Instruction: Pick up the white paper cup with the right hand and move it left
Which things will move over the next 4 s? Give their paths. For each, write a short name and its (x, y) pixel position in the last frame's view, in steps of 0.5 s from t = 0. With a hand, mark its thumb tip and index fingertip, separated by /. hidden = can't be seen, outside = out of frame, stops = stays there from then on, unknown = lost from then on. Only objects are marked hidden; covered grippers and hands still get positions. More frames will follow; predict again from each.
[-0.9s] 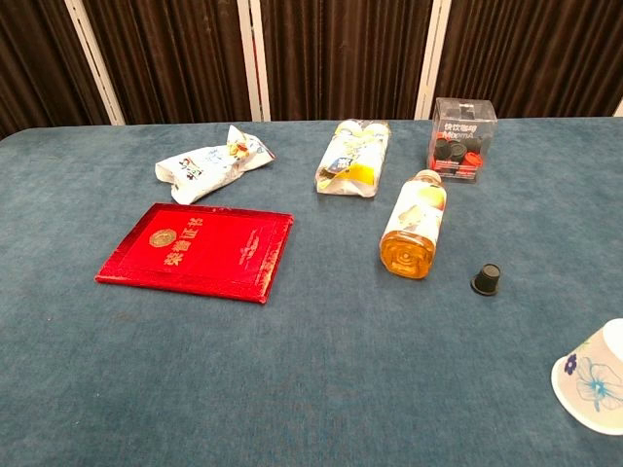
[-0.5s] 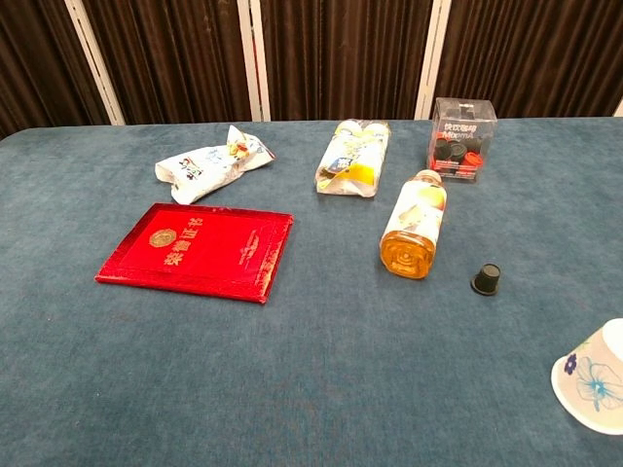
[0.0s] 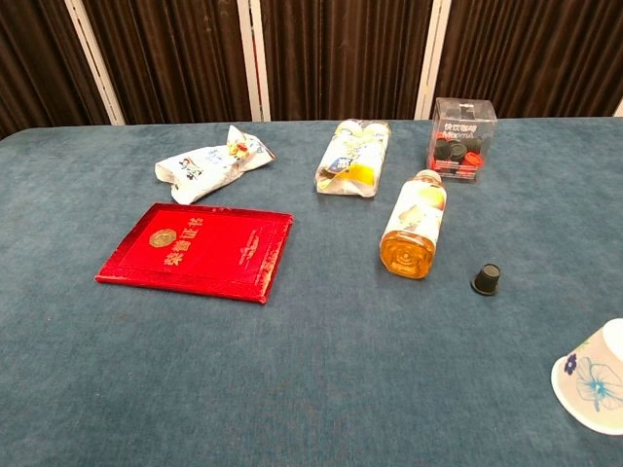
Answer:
white paper cup with blue flower: (605, 376) (605, 376) (608, 377) (618, 382) (611, 353) (568, 264) (527, 252) (507, 264) (493, 266)
right robot hand: outside (621, 352)/(603, 258) (621, 399)/(576, 319) (621, 397)/(597, 354) (617, 367)/(607, 333) (581, 276)/(550, 247) (531, 263)/(506, 236) (513, 277)/(490, 236) (593, 256)/(526, 163)

